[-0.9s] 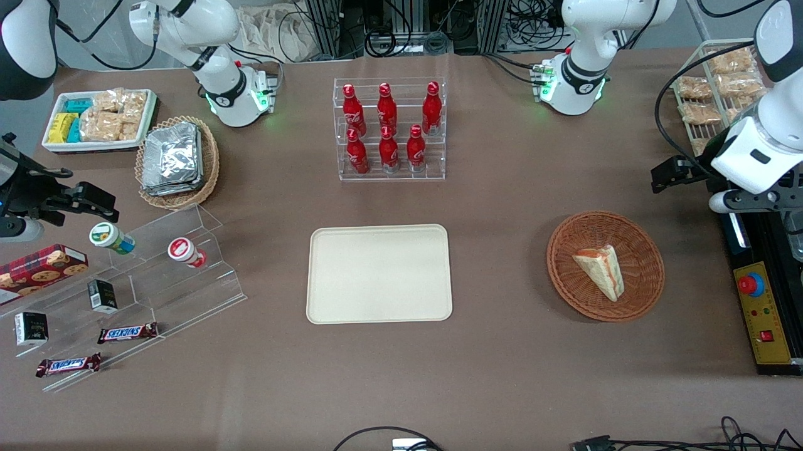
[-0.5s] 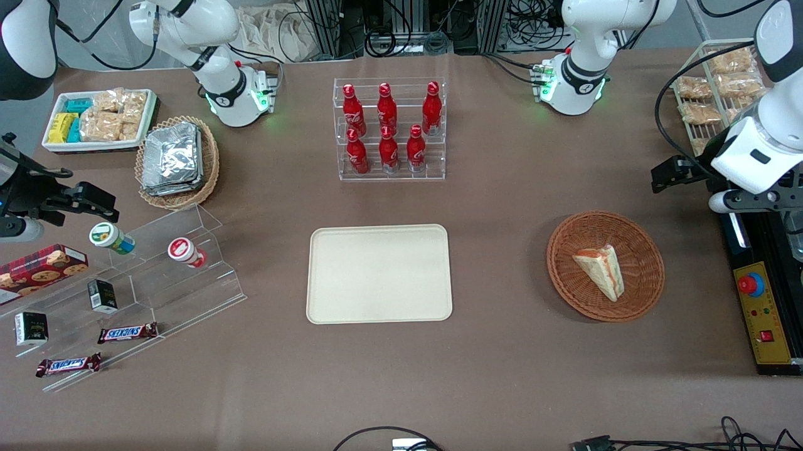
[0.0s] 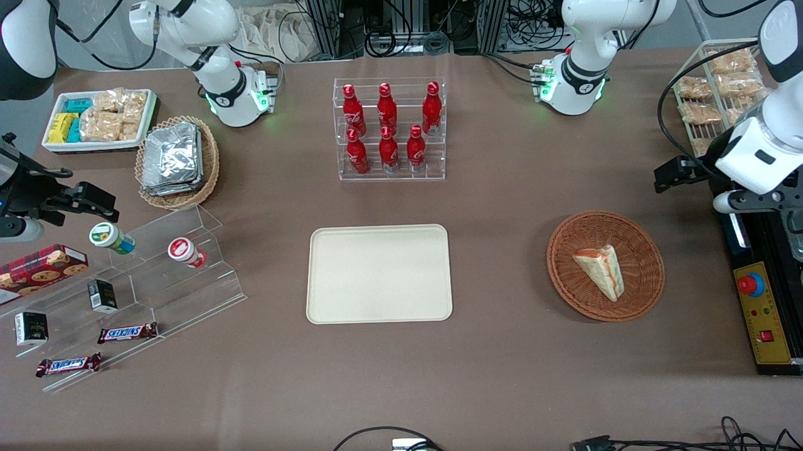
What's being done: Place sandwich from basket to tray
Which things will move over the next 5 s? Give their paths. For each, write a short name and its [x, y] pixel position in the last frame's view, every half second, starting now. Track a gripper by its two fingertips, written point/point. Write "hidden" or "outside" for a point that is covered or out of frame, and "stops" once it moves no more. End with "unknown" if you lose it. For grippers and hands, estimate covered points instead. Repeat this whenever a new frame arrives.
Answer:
triangular sandwich: [601, 269] [601, 269] [601, 269] [601, 269] [601, 269] [601, 269] [600, 270] [578, 275] [532, 283] [480, 285] [441, 280]
gripper: [659, 189]/[709, 186] [659, 207]/[704, 198] [640, 242]/[676, 228] [619, 263]/[649, 246] [597, 274]/[625, 256] [589, 274]/[615, 256] [592, 269]/[604, 261] [586, 271]/[593, 269] [540, 274]/[548, 275] [467, 273]/[474, 274] [433, 268]/[439, 268]

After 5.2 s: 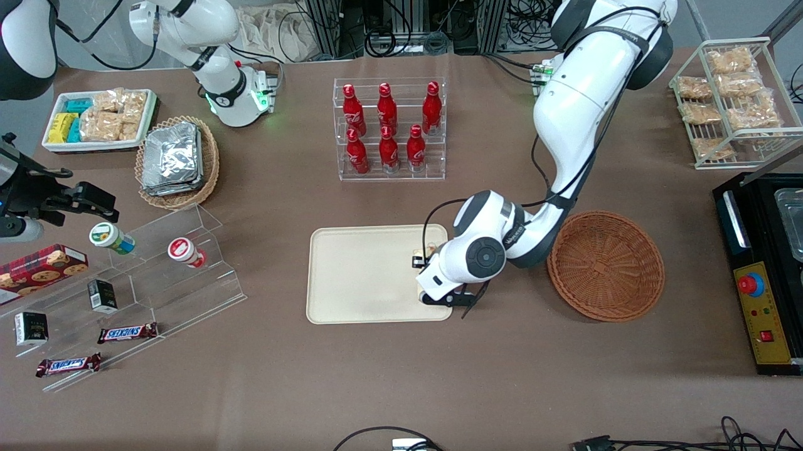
gripper: [425, 264]/[431, 265] [424, 264]/[433, 264] [429, 266]/[438, 267] [423, 266]/[448, 268] [412, 272]/[445, 273] [462, 274]/[500, 272] [601, 234]/[645, 228] [647, 201]/[700, 193] [652, 190]/[703, 183] [664, 185]/[716, 179] [666, 183]/[717, 179]

